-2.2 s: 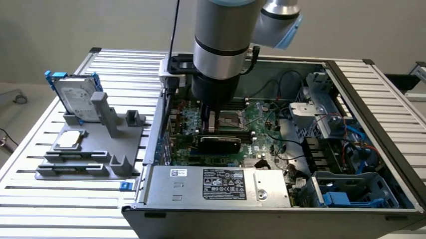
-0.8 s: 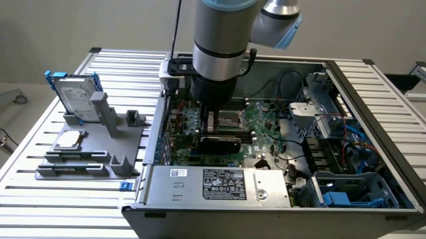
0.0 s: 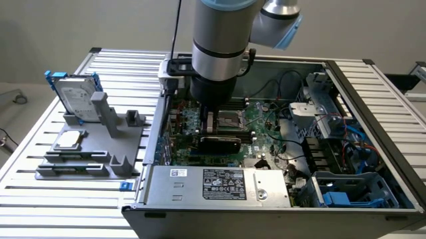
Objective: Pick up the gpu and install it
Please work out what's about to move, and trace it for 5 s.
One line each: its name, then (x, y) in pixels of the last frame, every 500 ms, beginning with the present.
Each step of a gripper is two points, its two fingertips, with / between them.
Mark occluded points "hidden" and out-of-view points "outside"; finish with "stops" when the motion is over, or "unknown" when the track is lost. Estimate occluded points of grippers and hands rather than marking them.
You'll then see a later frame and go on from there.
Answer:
gripper: (204, 132)/(204, 132) (204, 133)/(204, 133) (204, 134)/(204, 134) (204, 135)/(204, 135) (204, 136)/(204, 136) (204, 137)/(204, 137) (204, 136)/(204, 136) (204, 131)/(204, 131) (201, 129)/(201, 130) (196, 128)/(196, 129) (192, 128)/(192, 128)

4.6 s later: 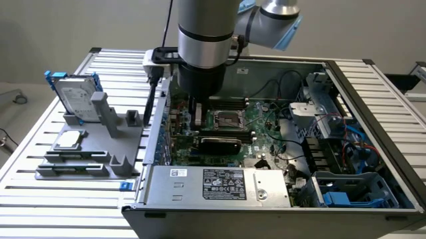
gripper: (196, 128)/(196, 128) (190, 128)/(190, 128) (184, 129)/(184, 129) (178, 129)/(178, 130) (176, 128)/(176, 129) stops

